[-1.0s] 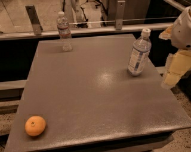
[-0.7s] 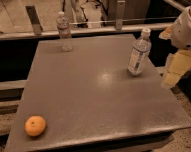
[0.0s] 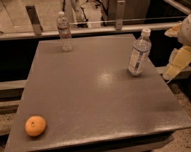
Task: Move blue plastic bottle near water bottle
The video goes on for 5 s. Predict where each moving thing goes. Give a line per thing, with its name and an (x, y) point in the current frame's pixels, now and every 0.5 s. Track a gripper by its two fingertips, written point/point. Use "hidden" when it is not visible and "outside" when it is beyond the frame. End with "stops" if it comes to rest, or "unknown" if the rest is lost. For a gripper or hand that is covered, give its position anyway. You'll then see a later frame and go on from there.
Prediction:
clear plastic bottle with blue label: (139, 54) (139, 54) (139, 54) (140, 53) (140, 51) (141, 49) (143, 45) (146, 40) (142, 36) (125, 29) (106, 26)
robot gripper: (167, 77)/(166, 33) (160, 71)/(163, 33) (151, 68)/(158, 35) (145, 65)/(153, 37) (142, 60)/(149, 39) (139, 54)/(144, 41) (140, 49)/(144, 38) (142, 45)/(146, 34) (138, 41)/(142, 31) (120, 34)/(124, 25) (102, 31)/(106, 22)

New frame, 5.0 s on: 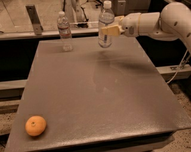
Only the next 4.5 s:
clear plastic bottle with blue label: (106, 26) (95, 27) (89, 27) (85, 29) (83, 32) (82, 34) stops
robot gripper: (102, 31)/(106, 22) (91, 31)/(95, 23) (85, 31)/(89, 23) (80, 33)/(85, 25) (79, 35)/(84, 26) (79, 38)/(85, 27) (83, 41)/(93, 24) (94, 42)/(107, 21) (118, 37)/(132, 14) (136, 38)/(153, 14)

